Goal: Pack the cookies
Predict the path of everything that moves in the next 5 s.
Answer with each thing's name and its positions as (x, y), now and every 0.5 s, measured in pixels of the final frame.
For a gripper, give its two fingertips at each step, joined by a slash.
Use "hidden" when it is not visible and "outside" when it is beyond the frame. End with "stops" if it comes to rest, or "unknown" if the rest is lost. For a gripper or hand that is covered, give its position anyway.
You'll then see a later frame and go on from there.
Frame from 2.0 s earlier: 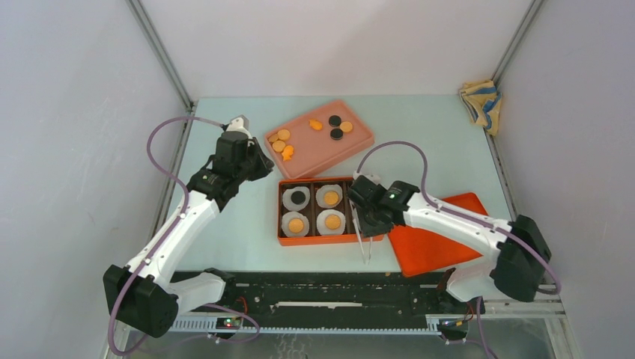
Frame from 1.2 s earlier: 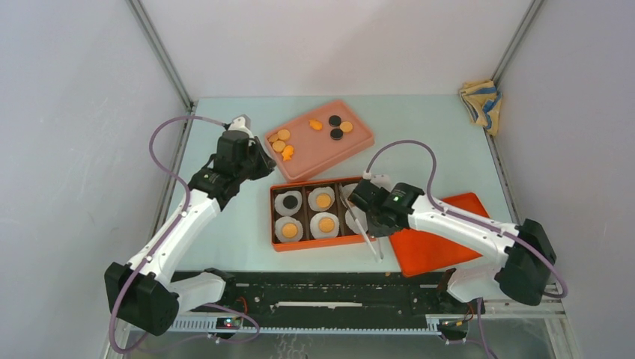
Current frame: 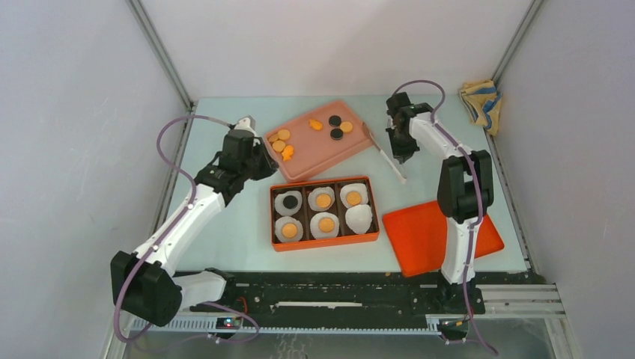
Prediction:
metal tongs with white handles: (385, 153) (402, 160) (408, 161) (411, 160) (414, 159) (386, 155) (362, 160) (356, 158) (356, 152) (351, 150) (349, 147)
robot's left gripper: (277, 164)/(277, 164) (278, 166)/(278, 166) (278, 166)/(278, 166) (279, 166)/(279, 166) (285, 160)/(285, 160) (329, 132)/(329, 132) (342, 128)/(342, 128) (344, 147)/(344, 147) (293, 114)/(293, 114) (282, 144)/(282, 144) (280, 143)/(280, 143)
robot's right gripper: (404, 161)/(404, 161) (424, 174)/(424, 174) (410, 166)/(427, 167) (407, 169)/(424, 170) (412, 174)/(418, 174) (385, 154)/(392, 153) (361, 174)/(367, 172) (358, 164)/(364, 161) (359, 157)/(366, 154) (353, 158)/(361, 154) (348, 155)/(358, 152)

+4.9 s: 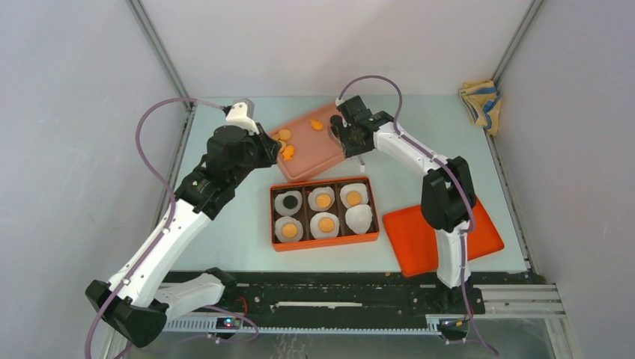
metal tongs with white handles: (349, 147) (349, 145) (369, 162) (381, 222) (380, 235) (387, 226) (392, 214) (416, 142) (418, 132) (428, 140) (433, 138)
round black cookie: (336, 134) (336, 132) (349, 134) (359, 199) (362, 222) (363, 214) (357, 213) stops
robot's left gripper: (280, 143)/(280, 143) (279, 144)/(279, 144) (280, 149)/(280, 149) (284, 149)/(284, 149) (284, 149)/(284, 149) (285, 149)/(285, 149) (287, 150)/(287, 150) (290, 150)/(290, 150) (292, 152)/(292, 152) (295, 154)/(295, 154) (299, 155)/(299, 155)
robot's right gripper: (349, 155)/(358, 152) (349, 154)/(356, 152) (372, 167)/(380, 165) (386, 241)/(394, 238) (382, 241)/(394, 238) (389, 234)/(393, 232) (393, 219)/(398, 218) (413, 158)/(416, 159) (414, 137)/(418, 138) (419, 160)/(433, 163) (408, 210)/(408, 210)

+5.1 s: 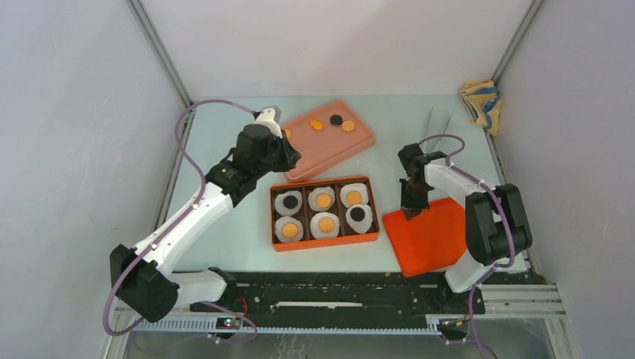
orange lid: (443, 234) (436, 221) (429, 200) (429, 200) (429, 200) (429, 197) (430, 177) (426, 159) (405, 155) (411, 156) (405, 165)
metal tongs with white handles: (434, 138) (434, 138) (434, 138) (434, 138) (434, 138) (434, 135) (443, 121) (468, 133) stops
robot's left gripper: (300, 155)/(300, 155) (298, 153)/(298, 153) (297, 153)/(297, 153) (298, 154)/(298, 154) (297, 158)/(297, 158) (297, 166)/(297, 166) (297, 166)/(297, 166) (330, 168)/(332, 168) (376, 170)/(387, 170) (386, 182)/(398, 182) (386, 189)/(400, 187)
robot's right gripper: (408, 218)/(408, 218) (396, 187)/(396, 187) (398, 171)/(406, 172) (456, 193)/(468, 200) (470, 201)/(482, 208) (472, 209)/(483, 216) (472, 203)/(472, 203) (462, 180)/(462, 180) (441, 168)/(441, 168) (447, 161)/(447, 161) (424, 177)/(426, 179)

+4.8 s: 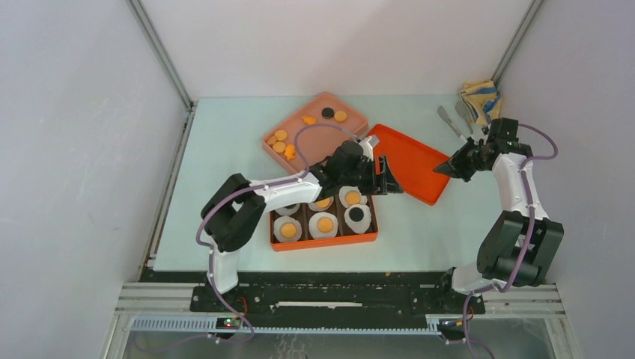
orange lid: (406, 165) (403, 165) (401, 165) (399, 165) (419, 172) (425, 170) (402, 169) (387, 172) (387, 173) (367, 162) (360, 125)
robot's left gripper: (389, 192)/(402, 190) (368, 170)/(384, 172) (344, 178)/(361, 180) (343, 179)/(360, 182) (344, 180)/(360, 183) (350, 169)/(366, 170) (359, 162)/(375, 160) (362, 159)/(377, 158) (374, 157)/(377, 156) (346, 151)/(346, 151) (329, 113)/(329, 113)
robot's right gripper: (435, 170)/(435, 170) (402, 193)/(410, 195) (411, 185)/(422, 185) (405, 193)/(417, 192) (408, 188)/(408, 188) (398, 178)/(398, 178) (376, 177)/(376, 177) (365, 183)/(365, 183) (366, 179)/(366, 179) (372, 177)/(387, 172) (354, 200)/(369, 189)

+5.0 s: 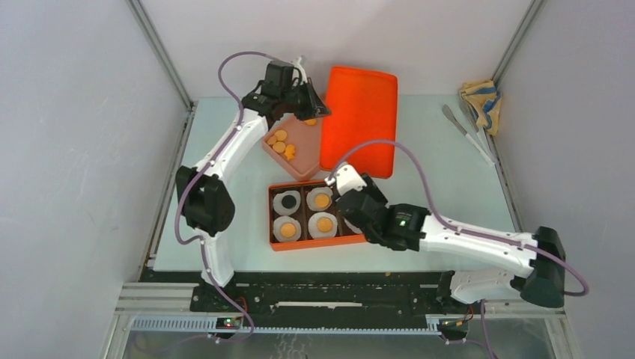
orange lid: (359, 122) (343, 128) (341, 129) (371, 114) (380, 129) (338, 162) (317, 184) (312, 197) (314, 204) (320, 203) (322, 203)
robot's left gripper: (329, 113)/(329, 113) (313, 118)/(313, 118) (305, 121)/(315, 118) (290, 98)/(309, 94) (252, 127)/(252, 127) (258, 153)/(258, 153) (271, 168)/(271, 168) (271, 171)/(271, 171) (273, 175)/(273, 175) (287, 201)/(287, 201) (302, 197)/(302, 197)
robot's right gripper: (352, 199)/(368, 188) (345, 183)/(358, 174) (350, 173)/(352, 172) (369, 153)/(372, 152) (383, 147)/(385, 148) (365, 174)/(366, 176) (352, 186)/(352, 187) (340, 199)/(340, 201) (351, 203)/(352, 204) (357, 207)/(358, 209) (362, 201)/(366, 209)

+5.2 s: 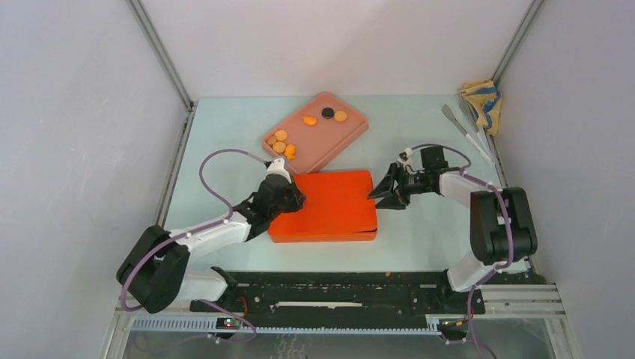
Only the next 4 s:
robot's left gripper: (305, 197)/(305, 197) (306, 195)/(306, 195) (259, 207)/(259, 207) (263, 221)/(263, 221) (272, 217)/(272, 217) (272, 194)/(272, 194) (319, 205)/(319, 205) (330, 208)/(330, 208) (323, 205)/(323, 205)
robot's right gripper: (369, 196)/(376, 205) (386, 207)/(386, 207) (379, 215)/(379, 215) (374, 217)/(374, 217) (385, 205)/(385, 205) (386, 179)/(386, 179) (369, 187)/(369, 187) (371, 212)/(371, 212) (370, 201)/(370, 201)

